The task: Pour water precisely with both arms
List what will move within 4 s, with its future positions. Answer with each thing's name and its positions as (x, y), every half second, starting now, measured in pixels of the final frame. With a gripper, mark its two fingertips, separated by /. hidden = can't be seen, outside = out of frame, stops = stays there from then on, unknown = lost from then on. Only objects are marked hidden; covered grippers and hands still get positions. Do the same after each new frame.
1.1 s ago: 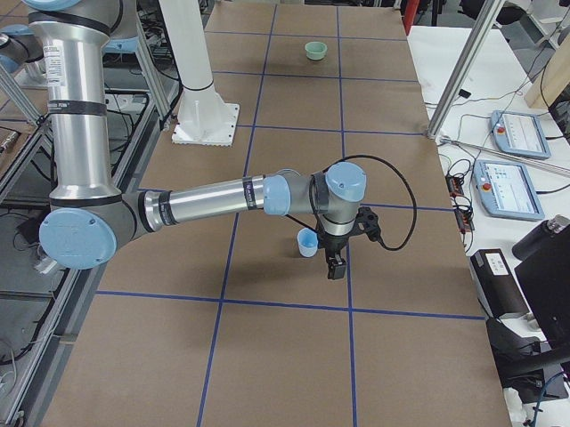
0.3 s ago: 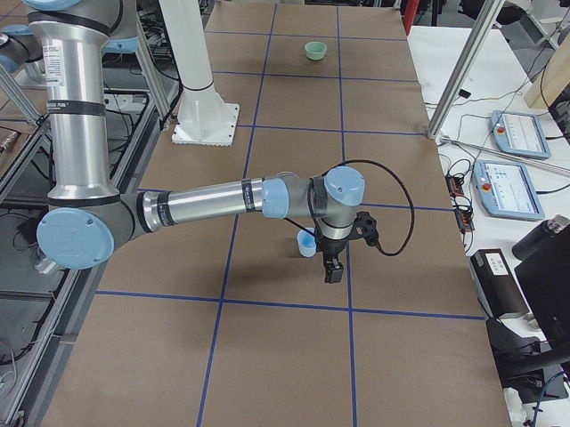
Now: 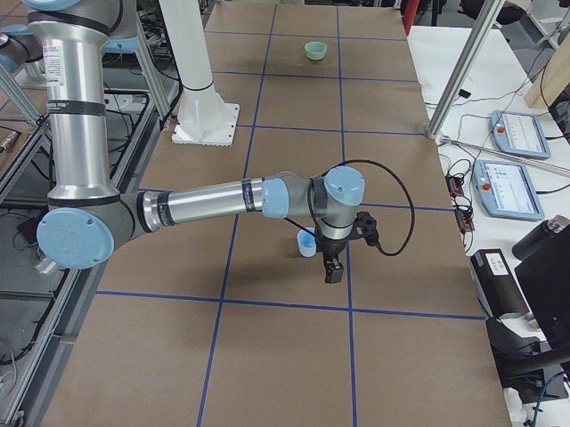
robot's right gripper: (320, 253)/(329, 281) (320, 253)/(329, 281) (317, 256)/(325, 284) (312, 261)/(319, 290) (312, 260)/(317, 289) stops

